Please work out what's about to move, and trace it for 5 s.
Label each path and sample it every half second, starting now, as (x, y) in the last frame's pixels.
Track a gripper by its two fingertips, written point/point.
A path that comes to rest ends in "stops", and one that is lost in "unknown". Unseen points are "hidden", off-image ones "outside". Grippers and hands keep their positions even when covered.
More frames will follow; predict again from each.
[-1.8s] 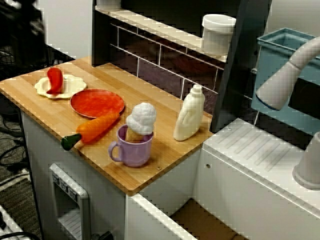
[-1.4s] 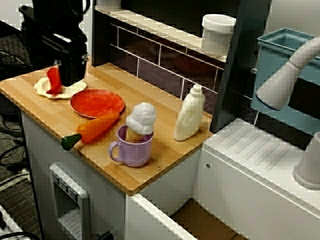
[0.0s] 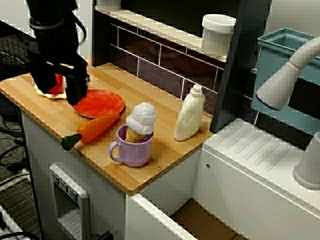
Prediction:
orange toy carrot: (92, 130) (92, 130) (92, 130) (92, 130) (92, 130) (91, 130) (86, 127) (79, 125) (73, 111) (71, 72) (81, 65)
red round plate: (98, 104) (98, 104) (98, 104) (98, 104) (98, 104) (97, 104) (97, 104) (94, 98) stops
black robot gripper: (46, 91)/(74, 104) (57, 92)/(85, 103) (60, 93)/(88, 104) (69, 106)/(98, 115) (74, 116)/(103, 124) (74, 121)/(103, 130) (70, 125)/(101, 134) (70, 127)/(93, 134) (63, 115)/(86, 121) (62, 75)/(86, 79) (72, 68)/(94, 72)

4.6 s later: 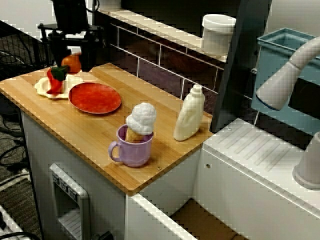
orange toy carrot: (70, 64) (82, 68) (85, 80) (82, 95) (86, 101) stops
black robot gripper: (62, 67)/(86, 71) (74, 70)/(96, 74) (77, 82)/(97, 86) (72, 95)/(94, 99) (68, 96)/(95, 101) (59, 81)/(88, 83) (48, 76)/(78, 76) (37, 75)/(67, 75) (37, 76)/(67, 76) (40, 78)/(69, 78) (43, 79)/(71, 80)

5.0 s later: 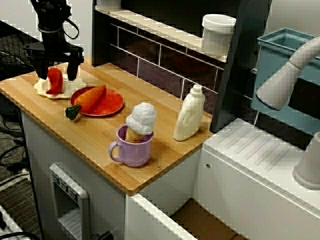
red chili pepper: (55, 81) (55, 81) (55, 83) (59, 79) (68, 77) (76, 75) (82, 78) (86, 85) (94, 93) (99, 99) (98, 101)
black robot gripper: (43, 79)/(71, 80) (42, 86)/(68, 88) (46, 90)/(66, 92) (51, 85)/(70, 88) (60, 83)/(79, 87) (69, 81)/(89, 85) (75, 83)/(95, 88) (78, 89)/(98, 94) (87, 95)/(106, 100) (90, 99)/(114, 104) (84, 98)/(112, 102)

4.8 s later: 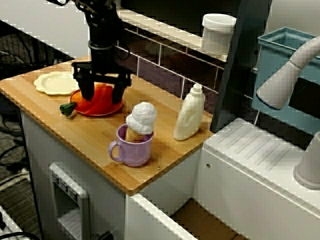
black robot gripper: (88, 100)/(116, 104) (79, 95)/(107, 98) (74, 81)/(103, 83) (89, 75)/(120, 79) (108, 70)/(140, 75) (123, 65)/(156, 71) (139, 72)/(172, 78) (153, 78)/(186, 86) (166, 83)/(197, 94) (170, 97)/(197, 109) (171, 101)/(195, 111)

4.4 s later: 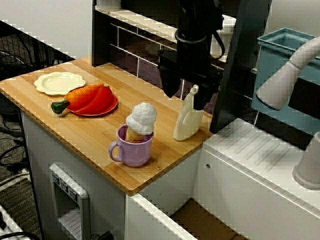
white plastic bottle: (190, 114) (188, 113) (186, 113) (183, 109) (175, 94) (167, 79) (149, 61) (140, 61) (128, 67) (123, 79) (123, 84)
black robot gripper: (170, 97)/(198, 109) (171, 100)/(195, 111) (171, 104)/(193, 113) (170, 104)/(189, 111) (160, 89)/(179, 95) (150, 73)/(170, 77) (132, 56)/(151, 60) (123, 54)/(140, 60) (112, 59)/(126, 67) (107, 72)/(120, 85) (108, 80)/(121, 95)

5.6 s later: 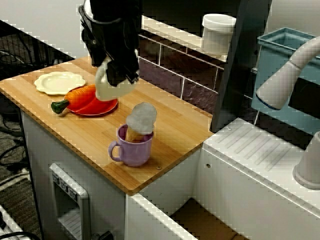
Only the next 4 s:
white plastic bottle: (116, 74) (116, 70) (116, 78) (116, 84) (117, 86) (117, 85) (117, 83) (123, 64) (128, 44)
black robot gripper: (101, 71)/(113, 86) (103, 68)/(116, 82) (109, 82)/(124, 98) (113, 91)/(128, 109) (114, 94)/(128, 112) (111, 92)/(126, 109) (109, 86)/(124, 103) (112, 62)/(127, 75) (116, 37)/(129, 46)

